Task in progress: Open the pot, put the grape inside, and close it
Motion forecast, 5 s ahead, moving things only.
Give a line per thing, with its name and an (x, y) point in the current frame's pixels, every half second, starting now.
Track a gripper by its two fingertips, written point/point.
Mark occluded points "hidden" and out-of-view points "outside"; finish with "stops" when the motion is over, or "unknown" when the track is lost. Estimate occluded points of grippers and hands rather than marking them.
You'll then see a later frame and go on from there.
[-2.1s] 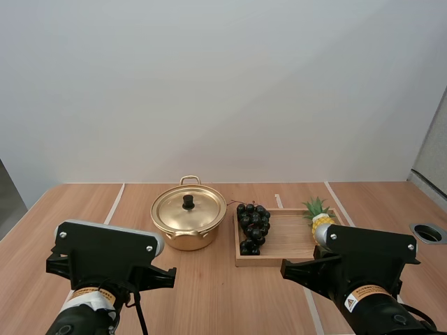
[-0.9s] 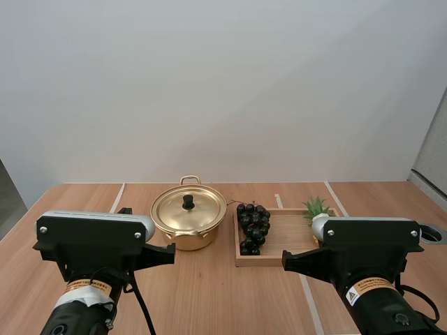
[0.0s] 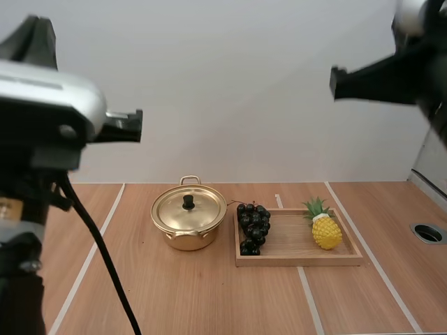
robot's left gripper: (33, 24)/(33, 24) outside outside outside (96, 29)/(147, 33) (133, 130)/(174, 131) (141, 155)/(177, 158) (160, 167)/(191, 175) (178, 180)/(206, 189) (178, 183)/(206, 192) (179, 188)/(206, 197)
robot's right gripper: (404, 9)/(404, 9) outside outside outside outside outside outside outside outside (287, 45)/(330, 45) (280, 94)/(320, 94)

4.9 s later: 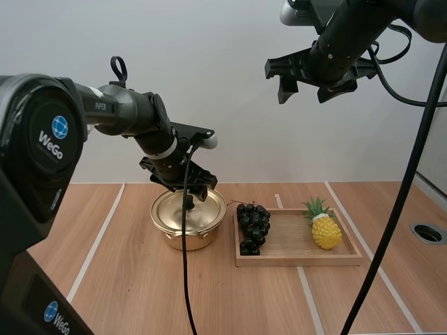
gold pot lid with black knob: (189, 208) (189, 208) (188, 205) (186, 176) (169, 93) hidden hidden hidden hidden hidden hidden
robot's left gripper: (179, 188)/(206, 197) (180, 195)/(206, 203) (188, 193)/(198, 195) (187, 159)/(198, 161) (166, 68)/(179, 71) outside outside stops
robot's right gripper: (282, 94)/(321, 94) (280, 94)/(319, 94) (280, 94)/(319, 94) (279, 94)/(318, 93) (279, 94)/(318, 93) (276, 130)/(313, 128) (267, 156)/(303, 155) (255, 186)/(286, 188) (251, 208)/(281, 210) (240, 234)/(268, 227) (251, 236)/(279, 226)

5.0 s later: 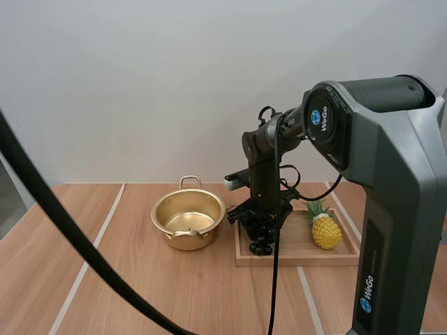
bunch of dark grapes: (260, 229) (259, 228) (259, 189) (248, 143) (203, 143) (189, 171) (187, 190) (186, 206) (186, 214) stops
robot's right gripper: (251, 236)/(279, 226) (249, 234)/(270, 227) (251, 194)/(271, 187) (241, 141)/(262, 135) (195, 147)/(214, 140) (178, 182)/(194, 171) (183, 193)/(197, 182) (180, 219)/(194, 210) (187, 236)/(199, 227) (187, 238)/(199, 229) (187, 236)/(208, 220)

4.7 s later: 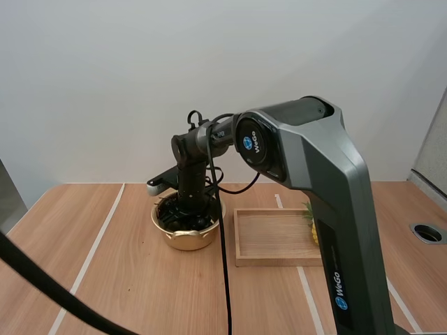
gold pot lid with black knob: hidden hidden hidden hidden hidden hidden (120, 0) (141, 88) (162, 150) (174, 181) (184, 194)
robot's left gripper: outside outside outside outside outside outside outside (141, 72)/(158, 75) (166, 139)/(179, 142) (176, 164)/(187, 167) (189, 181)/(200, 184)
robot's right gripper: (188, 237)/(201, 228) (189, 234)/(210, 216) (185, 213)/(208, 196) (187, 165)/(212, 147) (229, 36)/(271, 20) outside outside outside outside outside outside

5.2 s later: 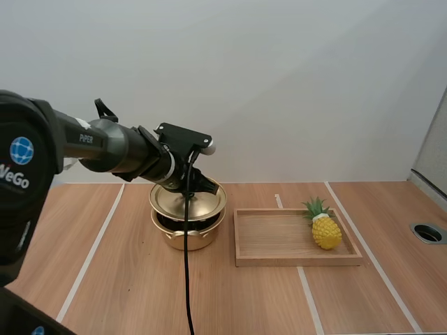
gold pot lid with black knob: (188, 198) (188, 203) (189, 206) stops
robot's left gripper: (190, 182)/(200, 186) (190, 190)/(200, 194) (190, 195)/(200, 198) (188, 198)/(197, 202) (188, 199)/(198, 203) (179, 199)/(207, 207) (168, 131)/(199, 140) (122, 19)/(123, 20) outside (44, 18)/(45, 18) (82, 110)/(83, 110)
robot's right gripper: outside outside outside outside outside outside outside outside (424, 29)/(424, 29) outside (399, 115)/(399, 115)

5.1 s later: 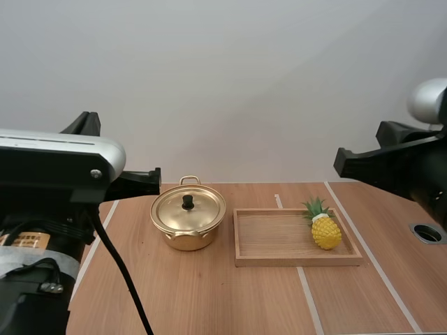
robot's left gripper: (89, 120)/(90, 120) (125, 179)/(126, 179) (150, 218)/(155, 219) (159, 239)/(166, 242) (154, 240)/(161, 242) (133, 239)/(141, 240) stops
robot's right gripper: (384, 128)/(384, 128) (340, 186)/(340, 186) (330, 235)/(330, 235) (328, 250)/(328, 250) (328, 250)/(328, 250) (328, 250)/(328, 250) (328, 250)/(328, 250) (325, 255)/(325, 255) (324, 255)/(324, 255) stops

